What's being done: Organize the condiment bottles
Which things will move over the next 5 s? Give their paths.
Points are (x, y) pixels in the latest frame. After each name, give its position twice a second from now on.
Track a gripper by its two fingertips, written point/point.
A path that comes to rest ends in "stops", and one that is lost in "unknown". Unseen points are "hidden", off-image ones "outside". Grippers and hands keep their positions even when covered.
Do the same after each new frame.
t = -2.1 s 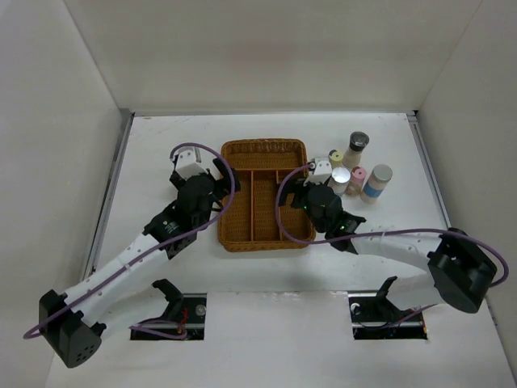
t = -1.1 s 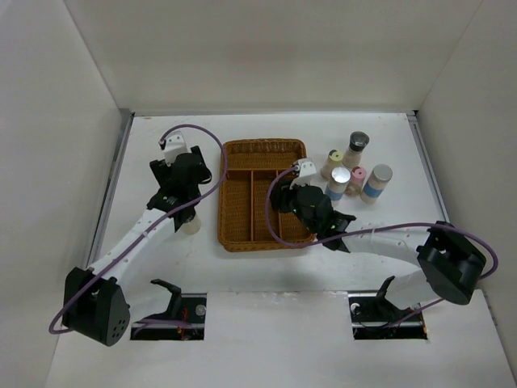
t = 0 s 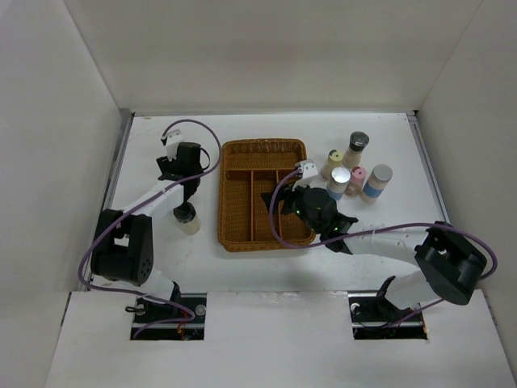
robot's left gripper: (173, 176)/(190, 170) (183, 152)/(201, 146) (240, 128)/(259, 125) (256, 143)/(273, 143) (250, 146)/(278, 146) (216, 138)/(247, 134) (169, 198)/(201, 186) (172, 214)/(201, 202) (174, 214)/(194, 205) (187, 176)/(207, 170) (230, 138)/(249, 135)
robot's right gripper: (262, 193)/(281, 187) (266, 191)/(285, 186) (287, 181)/(305, 180) (304, 174)/(322, 177) stops

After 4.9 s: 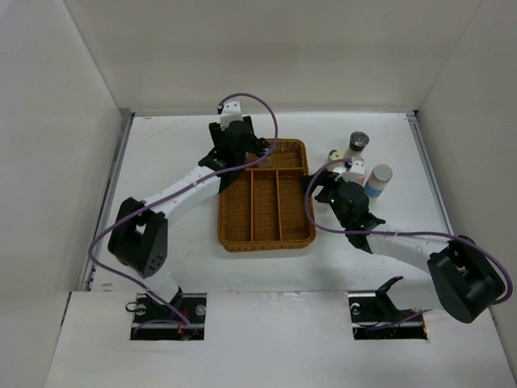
dark-topped salt grinder: (355, 150) (355, 150) (355, 150) (355, 150) (355, 150) (355, 150) (355, 150) (355, 150) (355, 149) (326, 113) (288, 140)
robot's left gripper: (226, 138)/(245, 134) (229, 145)/(247, 143) (220, 153)/(248, 147) (218, 160)/(241, 155) (241, 214)/(257, 216) (247, 214)/(262, 218) stops
robot's right gripper: (303, 176)/(323, 179) (303, 176)/(323, 179) (303, 175)/(324, 178) (338, 146)/(343, 147) (348, 135)/(373, 142) (345, 133)/(370, 139) (349, 133)/(372, 139) (351, 136)/(374, 141) (352, 137)/(370, 141) (326, 102)/(347, 104) (282, 127)/(301, 125)

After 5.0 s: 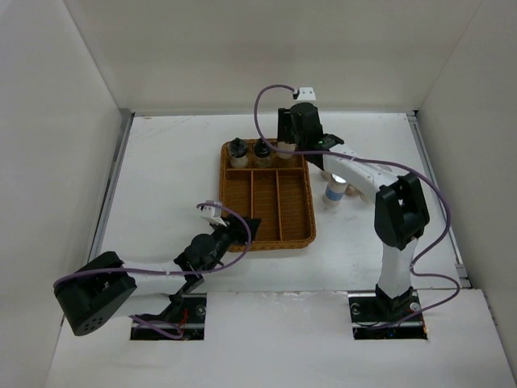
dark-topped salt grinder: (286, 141) (286, 146) (286, 152) stops
silver-lidded blue-label shaker: (337, 186) (337, 186) (337, 186) (337, 186) (337, 186) hidden hidden hidden (315, 163) hidden hidden
robot's left gripper: (249, 217)/(259, 218) (254, 218)/(259, 219) (257, 217)/(275, 224) (286, 205)/(310, 217) (315, 189)/(339, 207) (323, 177)/(347, 193) (325, 170)/(349, 184) (333, 173)/(349, 183) (311, 162)/(329, 171) (217, 162)/(237, 161) (211, 164)/(229, 161)
robot's right gripper: (282, 128)/(301, 127) (282, 140)/(300, 139) (276, 140)/(300, 140) (346, 144)/(350, 146) (369, 157)/(384, 168) (377, 153)/(393, 165) (376, 156)/(390, 168) (376, 157)/(391, 169) (375, 157)/(390, 169) (373, 157)/(387, 169) (370, 158)/(385, 169)

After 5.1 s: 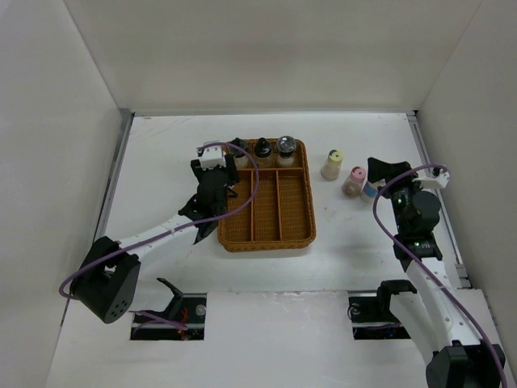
silver-lidded blue-label shaker: (376, 183) (376, 183) (376, 183) (376, 183) hidden (376, 183) (376, 183) (376, 180) (371, 164) (303, 172) (292, 174)
robot's left gripper: (211, 164)/(230, 161) (225, 169)/(243, 169) (227, 168)/(249, 167) (220, 169)/(252, 166) (236, 193)/(248, 194) (237, 210)/(249, 211) (241, 211)/(252, 213) stops
robot's right gripper: (370, 158)/(385, 169) (370, 157)/(385, 169) (370, 157)/(385, 169) (372, 162)/(379, 166) (368, 164)/(388, 176) (380, 163)/(406, 177) (374, 167)/(398, 178) (377, 165)/(394, 174) (378, 139)/(398, 149) (299, 156)/(319, 157) (285, 161)/(303, 160)

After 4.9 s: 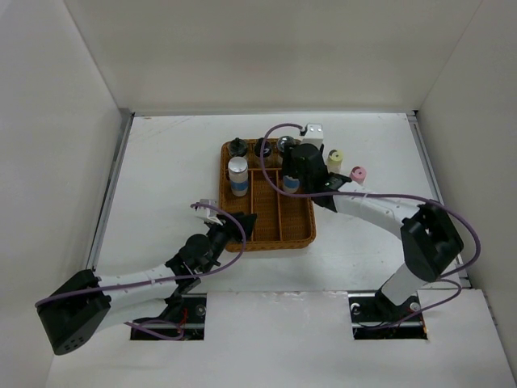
yellow-capped spice bottle: (332, 165) (332, 165) (332, 165) (331, 166) (329, 168) (329, 168) (328, 169) (320, 157) (284, 159) (261, 176) (264, 183)
robot's left gripper: (243, 212)/(255, 213) (244, 212)/(255, 214) (244, 212)/(255, 213) (244, 211)/(255, 213) (244, 212)/(256, 214) (245, 213)/(256, 214) (245, 213)/(256, 214) (244, 211)/(256, 213) (235, 206)/(246, 207) (223, 202)/(234, 202) (224, 204)/(235, 203)
robot's right gripper: (286, 159)/(304, 159) (278, 159)/(301, 158) (323, 136)/(331, 138) (331, 151)/(351, 156) (326, 149)/(344, 153) (326, 152)/(345, 156) (323, 155)/(338, 158) (323, 147)/(338, 149) (269, 137)/(285, 135) (251, 167)/(266, 163) (257, 174)/(272, 172)

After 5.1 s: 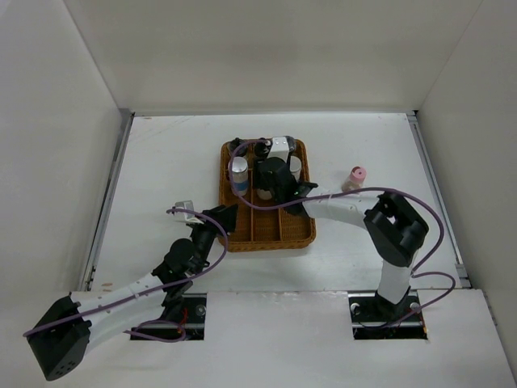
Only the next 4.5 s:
pink-capped spice bottle: (354, 182) (354, 182) (354, 182) (354, 182) (341, 185) (287, 208) (266, 215) stops
robot's left gripper: (224, 204)/(235, 204) (225, 205)/(237, 205) (231, 210)/(244, 211) (232, 211)/(245, 211) (231, 210)/(244, 210) (227, 208)/(240, 207) (214, 206)/(228, 201) (202, 209)/(215, 201) (214, 192)/(216, 192) (198, 196)/(208, 191)
robot's right gripper: (255, 173)/(273, 171) (266, 150)/(279, 150) (347, 161)/(372, 169) (353, 171)/(372, 178) (344, 171)/(359, 175) (286, 198)/(300, 195) (262, 208)/(276, 204) (257, 203)/(283, 195) (323, 159)/(348, 168) (333, 167)/(346, 173)

